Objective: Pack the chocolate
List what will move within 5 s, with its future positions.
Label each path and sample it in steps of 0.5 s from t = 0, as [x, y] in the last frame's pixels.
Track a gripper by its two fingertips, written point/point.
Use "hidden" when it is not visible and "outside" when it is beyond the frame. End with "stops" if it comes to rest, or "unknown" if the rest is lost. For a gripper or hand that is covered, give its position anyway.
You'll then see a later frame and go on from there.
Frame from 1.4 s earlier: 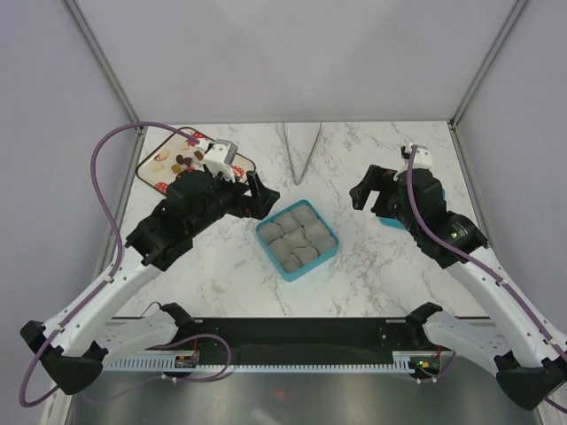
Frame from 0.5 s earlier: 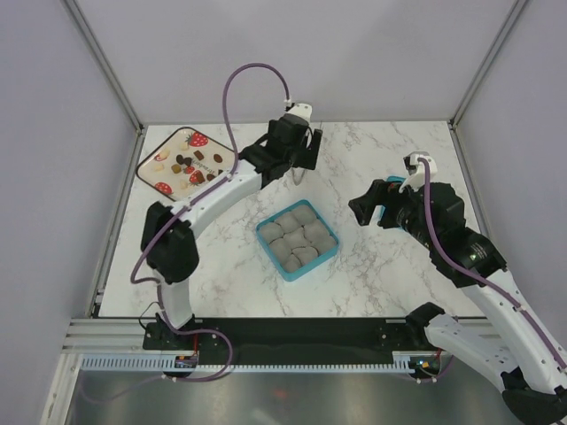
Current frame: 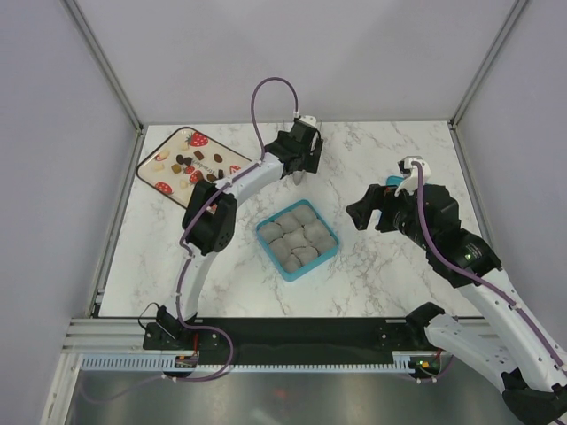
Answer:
metal tongs: [301, 152] [299, 153] [296, 154] [293, 156] [290, 159] [288, 162] [287, 162] [285, 162] [282, 165] [269, 166] [248, 166]
robot's left gripper: [286, 160]/[311, 165] [288, 167]/[311, 171] [288, 174]/[304, 176] [282, 183]/[291, 185] [272, 173]/[296, 177] [273, 169]/[298, 170] [272, 167]/[296, 167] [272, 167]/[292, 167] [272, 167]/[289, 168] [270, 161]/[286, 163] [260, 161]/[275, 163]

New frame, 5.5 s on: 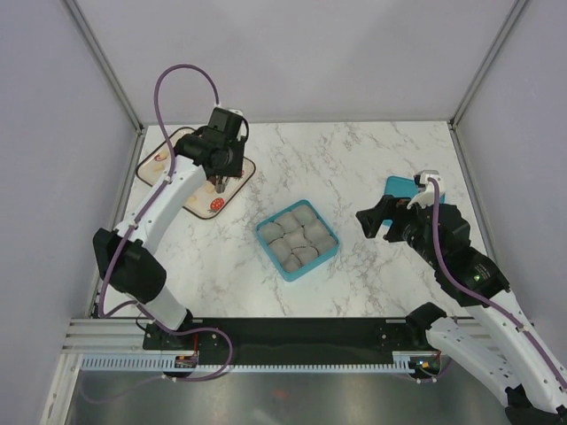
metal tongs: [223, 167] [212, 170] [214, 172] [216, 174] [217, 175] [233, 187] [253, 203] [272, 219] [282, 237] [290, 246] [299, 246]
dark square chocolate: hidden hidden hidden hidden hidden hidden hidden [304, 205] [314, 229] [323, 241] [334, 246]
robot's left gripper: [220, 170]/[235, 172] [208, 180]/[221, 181] [209, 184]/[221, 185] [212, 187]/[223, 188] [213, 188]/[222, 188] [218, 180]/[225, 180] [251, 193]/[258, 194] [269, 222]/[275, 225] [279, 239]/[285, 242] [292, 248]/[298, 251] [297, 248]/[302, 251]
robot's right gripper: [359, 212]/[388, 211] [359, 213]/[388, 211] [358, 213]/[388, 211] [360, 213]/[390, 211] [361, 213]/[391, 211] [361, 213]/[391, 212] [375, 209]/[407, 212] [382, 202]/[416, 207] [384, 201]/[418, 206] [386, 201]/[421, 206] [388, 201]/[423, 207]

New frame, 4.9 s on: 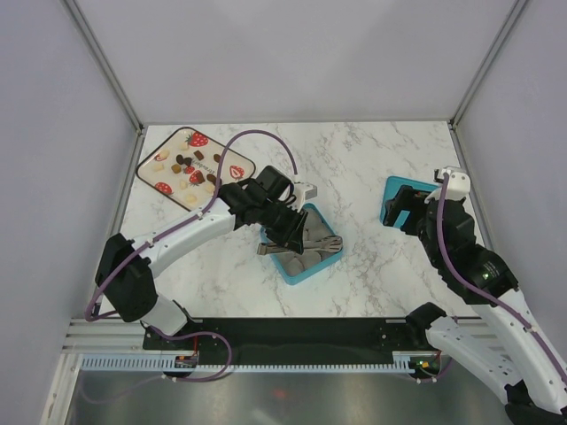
metal tongs: [299, 246] [298, 245] [296, 244] [294, 241] [268, 195] [209, 194] [187, 192] [187, 192] [188, 196] stops
robot's left gripper: [297, 248]/[302, 252] [294, 245]/[300, 249] [291, 246]/[298, 251] [290, 242]/[298, 247] [257, 193]/[268, 197] [204, 207]/[216, 207] [180, 206]/[194, 203] [182, 209]/[195, 206] [186, 210]/[198, 207] stops

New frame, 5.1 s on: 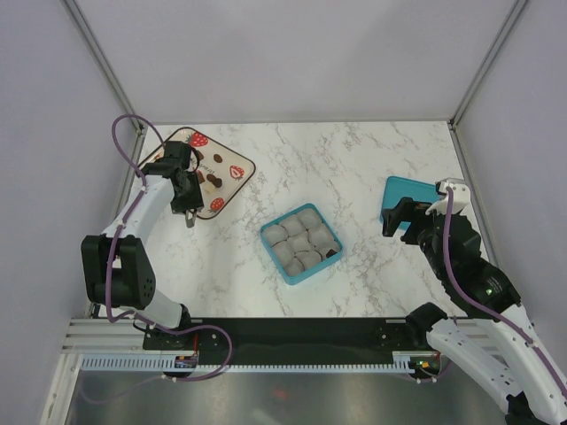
metal tongs: [189, 199] [189, 199] [195, 198] [229, 205] [265, 241] [270, 255] [275, 257] [280, 256] [273, 235] [217, 198] [201, 194]
white chocolate: hidden hidden hidden hidden [299, 226] [304, 247] [308, 252] [308, 262] stops
robot's left gripper: [187, 212]/[198, 210] [189, 213]/[199, 211] [192, 209]/[202, 207] [233, 206]/[242, 207] [263, 245]/[271, 249] [268, 256]/[275, 260] [272, 258]/[279, 262] [272, 258]/[282, 263] [270, 235]/[281, 240] [209, 200]/[222, 199] [199, 207]/[212, 205]

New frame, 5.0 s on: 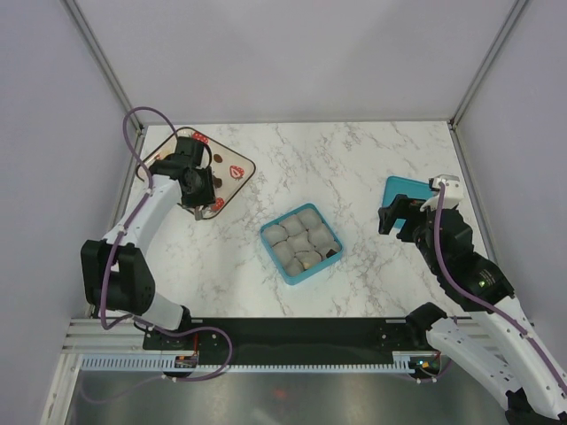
metal tongs: [200, 194] [201, 196] [202, 195] [203, 196] [245, 213] [251, 233] [254, 247] [261, 258] [262, 264] stops
white chocolate: hidden hidden hidden hidden [267, 195] [281, 218] [287, 234] [295, 249] [295, 260] [296, 262] [294, 269]
robot's left gripper: [199, 207]/[212, 205] [197, 207]/[209, 204] [199, 205]/[210, 203] [197, 203]/[206, 201] [237, 214]/[245, 214] [248, 235]/[256, 237] [251, 250]/[258, 253] [258, 260]/[266, 264] [258, 266]/[265, 270] stops

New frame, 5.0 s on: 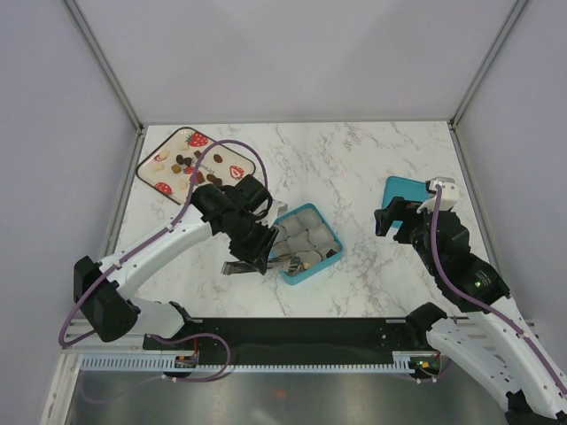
metal tongs: [262, 266] [259, 228] [211, 194] [207, 183] [210, 185] [208, 186] [239, 199] [266, 219] [290, 236] stops
dark round chocolate: [217, 182] hidden [217, 182] hidden hidden hidden [253, 181] [287, 202] [316, 221] [316, 224] [315, 227]
robot's left gripper: [255, 267]/[264, 272] [255, 237]/[266, 242] [202, 190]/[214, 189] [205, 196]/[218, 194] [209, 198]/[221, 196] [207, 198]/[216, 196] [258, 208]/[267, 210] [284, 227]/[292, 231] [285, 237]/[292, 242] stops

